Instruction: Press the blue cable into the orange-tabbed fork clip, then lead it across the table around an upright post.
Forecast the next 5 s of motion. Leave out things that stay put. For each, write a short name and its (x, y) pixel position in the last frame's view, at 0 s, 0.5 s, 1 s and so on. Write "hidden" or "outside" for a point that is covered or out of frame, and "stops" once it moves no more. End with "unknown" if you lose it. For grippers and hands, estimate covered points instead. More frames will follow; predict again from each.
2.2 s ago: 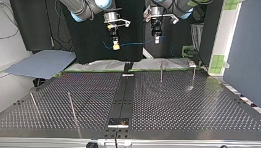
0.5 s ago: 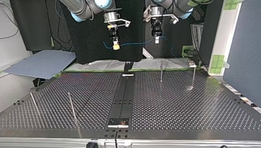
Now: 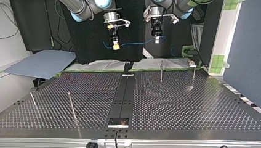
blue cable: (144, 43) (144, 43) (144, 43) (144, 43) (144, 43) (145, 42) (145, 41) (145, 40) (145, 39) (146, 37) (149, 38)
robot's left gripper: (157, 43) (157, 43) (157, 43) (157, 43) (157, 43) (157, 42) (158, 40) (158, 40) (158, 40) (162, 34) (165, 34)
robot's right gripper: (117, 47) (117, 47) (117, 47) (117, 47) (117, 47) (116, 47) (117, 44) (117, 43) (117, 43) (118, 44) (120, 51)

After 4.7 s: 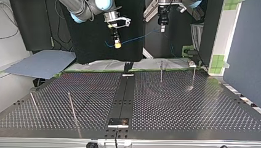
blue cable: (147, 35) (150, 40) (153, 47) (156, 49) (157, 52) (157, 56) (156, 56) (155, 57) (155, 58) stops
robot's left gripper: (163, 31) (165, 34) (167, 43) (173, 48) (169, 52) (168, 56) (169, 54) (167, 58) (169, 61) stops
robot's right gripper: (118, 45) (122, 55) (126, 57) (131, 55) (133, 56) (133, 60) (133, 61) (130, 61) (130, 62) (130, 62) (129, 64)

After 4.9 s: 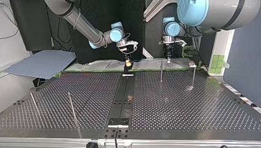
blue cable: (154, 60) (154, 61) (153, 61) (153, 63) (152, 65) stops
robot's left gripper: (169, 62) (168, 64) (168, 65) (170, 67) (170, 71) (171, 71) (169, 63) (167, 58) (167, 58) (165, 57) (165, 57)
robot's right gripper: (129, 63) (128, 64) (128, 64) (126, 66) (124, 70) stops

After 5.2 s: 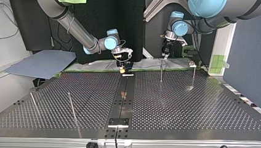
blue cable: (153, 66) (153, 66) (151, 67) (150, 67) (150, 67) (150, 67) (151, 67) (151, 68) (151, 69) (150, 70) (148, 70)
robot's left gripper: (165, 57) (162, 57) (157, 59) (151, 63) (151, 64) (151, 66) (152, 66) (152, 73) (153, 73) (153, 72) (151, 70)

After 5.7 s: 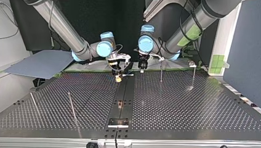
blue cable: (145, 70) (141, 74) (140, 80) (138, 87) (136, 96) (132, 103) (127, 109) (122, 109) (117, 108) (113, 106) (111, 104)
robot's left gripper: (143, 72) (137, 79) (139, 87) (137, 95) (134, 103) (130, 112) (124, 117) (115, 122) (105, 122) (98, 123) (92, 116)
robot's right gripper: (119, 78) (113, 88) (107, 97) (102, 101) (95, 104) (87, 110) (75, 115) (66, 116) (57, 116) (50, 114) (42, 112)

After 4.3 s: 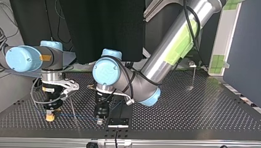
blue cable: (114, 107) (112, 105) (109, 101) (107, 96) (107, 94) (109, 93) (110, 91) stops
robot's left gripper: (100, 124) (96, 118) (88, 114) (88, 110) (90, 107) (94, 104) (94, 103) (95, 102) (97, 101) stops
robot's right gripper: (53, 115) (45, 112) (38, 112) (33, 111) (40, 107) (46, 103) (54, 97) (59, 94) (64, 89) (66, 83) (68, 78)

